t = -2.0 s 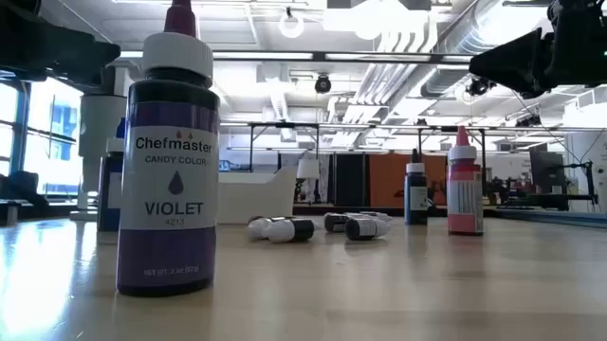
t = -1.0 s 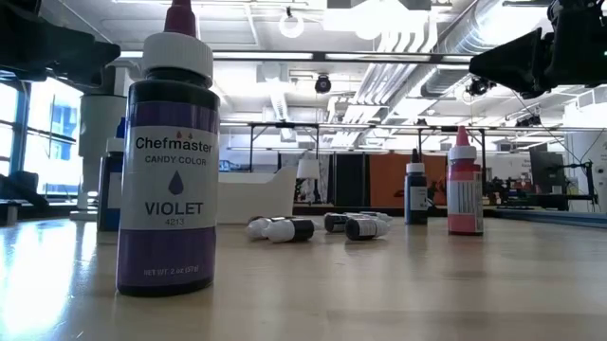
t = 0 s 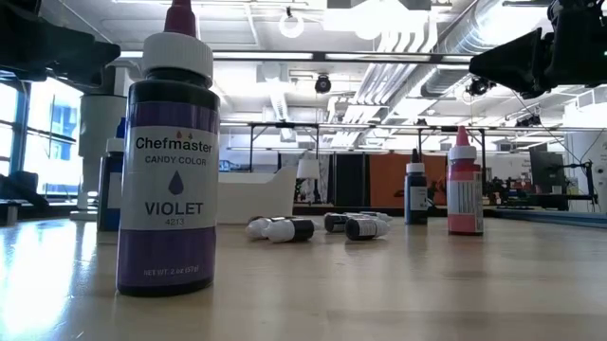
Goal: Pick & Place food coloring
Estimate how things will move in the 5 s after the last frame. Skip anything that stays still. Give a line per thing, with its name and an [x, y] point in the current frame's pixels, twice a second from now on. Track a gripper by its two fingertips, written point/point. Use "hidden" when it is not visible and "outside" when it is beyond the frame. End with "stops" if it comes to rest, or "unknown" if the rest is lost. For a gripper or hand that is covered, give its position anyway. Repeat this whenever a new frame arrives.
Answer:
robot's left gripper: [115, 53]/[89, 44] [115, 53]/[89, 44] [115, 53]/[89, 44] [115, 53]/[89, 44] [115, 53]/[90, 44] [115, 53]/[90, 44] [120, 56]/[98, 41] [116, 61]/[94, 37] [130, 76]/[115, 58] [137, 113]/[127, 101] [134, 150]/[125, 144]

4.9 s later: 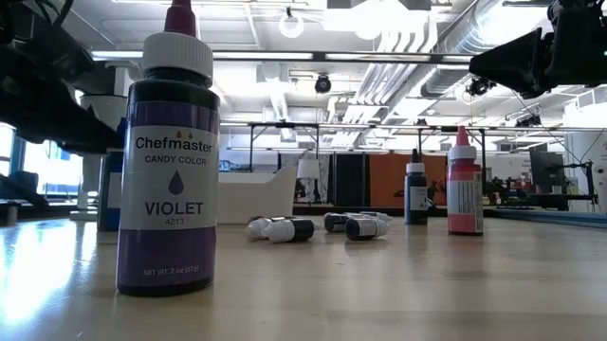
robot's left gripper: [134, 147]/[125, 140] [137, 136]/[132, 131] [191, 48]/[193, 40] [214, 128]/[221, 126] [208, 160]/[216, 159] [204, 159]/[217, 160] [236, 96]/[248, 94] [204, 45]/[211, 36] [205, 58]/[211, 49] [215, 47]/[220, 36] [215, 47]/[220, 36]
robot's right gripper: [471, 62]/[470, 67] [471, 62]/[470, 67] [471, 63]/[470, 64] [471, 62]/[470, 63] [482, 44]/[475, 48] [481, 44]/[475, 48] [481, 45]/[474, 52] [466, 84]/[463, 91] [434, 108]/[438, 112] [413, 139]/[416, 142] [407, 164]/[411, 166]

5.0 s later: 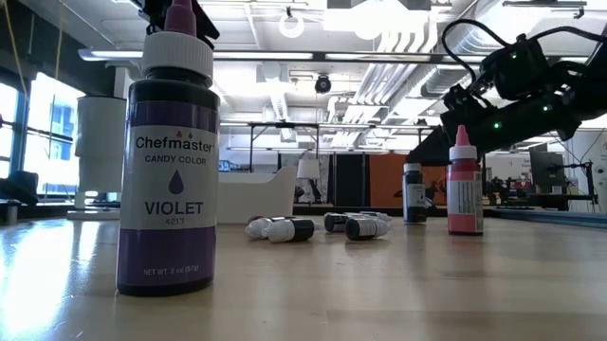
black food coloring bottle: [414, 189] [411, 189] [366, 140] [264, 122] [230, 171] [223, 181] stops
pink food coloring bottle: [465, 184] [465, 184] [465, 184] [465, 184] [465, 184] [465, 184] [465, 184] [465, 184] [465, 184] [452, 184] [417, 198]
small white-capped dropper bottle: [355, 220] [355, 220] [355, 220] [355, 220] [355, 220] [355, 220] [355, 220] [355, 220] [355, 220] [355, 220] [335, 220]
robot's left gripper: [215, 47]/[220, 36] [212, 50]/[217, 40] [210, 53]/[215, 43] [208, 43]/[213, 32] [201, 47]/[205, 36] [199, 50]/[203, 40] stops
robot's right gripper: [407, 164]/[411, 166] [405, 161]/[406, 161] [369, 101]/[370, 102] [262, 94]/[264, 95] [224, 152]/[226, 153] [217, 153]/[225, 152] [253, 51]/[261, 52] [416, 22]/[413, 33] [462, 110]/[463, 110] [452, 156]/[454, 153] [425, 152]/[427, 152]

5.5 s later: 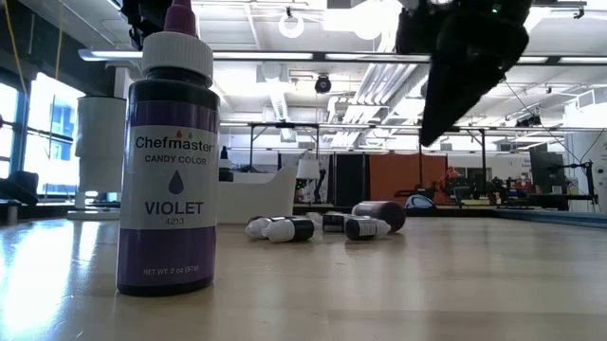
pink food coloring bottle: [377, 216] [375, 216] [382, 216] [361, 187] [305, 74] [294, 50] [290, 40] [293, 45] [282, 66] [270, 109] [259, 151]
small white-capped dropper bottle: [311, 220] [258, 221] [224, 220] [218, 220] stops
robot's left gripper: [196, 53]/[199, 41] [196, 53]/[199, 41] [194, 54]/[198, 43] [194, 54]/[198, 43] [218, 28]/[214, 9] [266, 28]/[263, 8] [276, 22]/[273, 4] [272, 20]/[271, 16] [267, 37]/[266, 35] [246, 87]/[247, 86] [257, 138]/[259, 138]
robot's right gripper: [421, 142]/[420, 143] [362, 162]/[373, 166] [363, 225]/[376, 225] [343, 190]/[351, 193] [277, 52]/[281, 64] [270, 23]/[272, 38] [270, 25]/[272, 39] [270, 27]/[273, 41] [273, 41]/[278, 56] [314, 119]/[322, 127] [315, 120]/[322, 127]

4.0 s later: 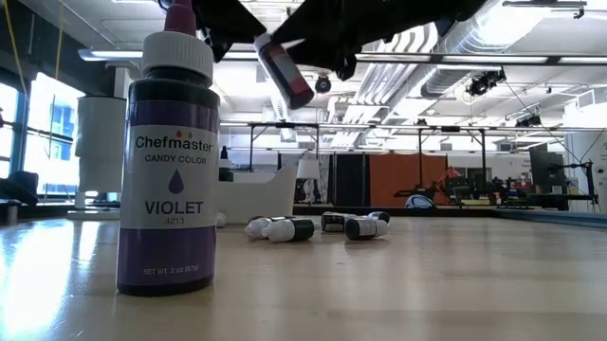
pink food coloring bottle: [282, 66] [270, 109] [259, 151] [251, 178] [248, 180] stops
robot's left gripper: [267, 37]/[266, 35] [246, 87]/[247, 86] [257, 138]/[259, 138] [255, 149]/[257, 149] [246, 158]/[248, 158] [246, 158]/[251, 158] [244, 158]/[251, 158] [250, 142]/[259, 142] [218, 68]/[226, 66] [168, 40]/[174, 35] [174, 33]/[178, 21]
robot's right gripper: [273, 41]/[278, 56] [314, 119]/[322, 127] [315, 120]/[322, 127] [317, 122]/[324, 128] [321, 127]/[327, 132] [321, 126]/[327, 131] [321, 126]/[327, 131] [321, 126]/[327, 131] [321, 122]/[325, 128] outside/[248, 10] outside

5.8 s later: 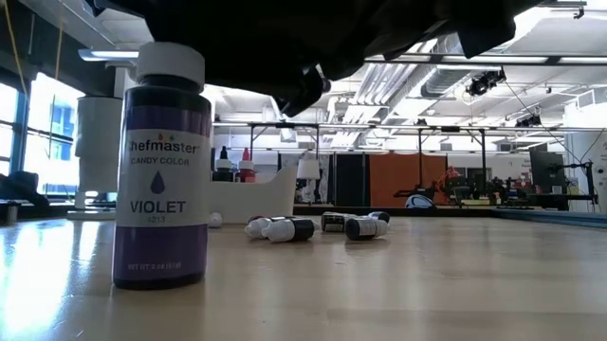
violet food coloring bottle: [163, 156] [154, 128] [184, 110] [251, 124] [271, 153] [270, 165] [269, 177] [268, 182] stops
robot's right gripper: [167, 37]/[172, 65] [161, 37]/[163, 45] [196, 2]/[198, 7] [259, 104]/[261, 105] [264, 133]/[266, 134] [263, 152]/[266, 152] [262, 154]/[267, 155] [258, 105]/[264, 107] [312, 143]/[318, 144] [352, 186]/[360, 185] [368, 210]/[378, 210]

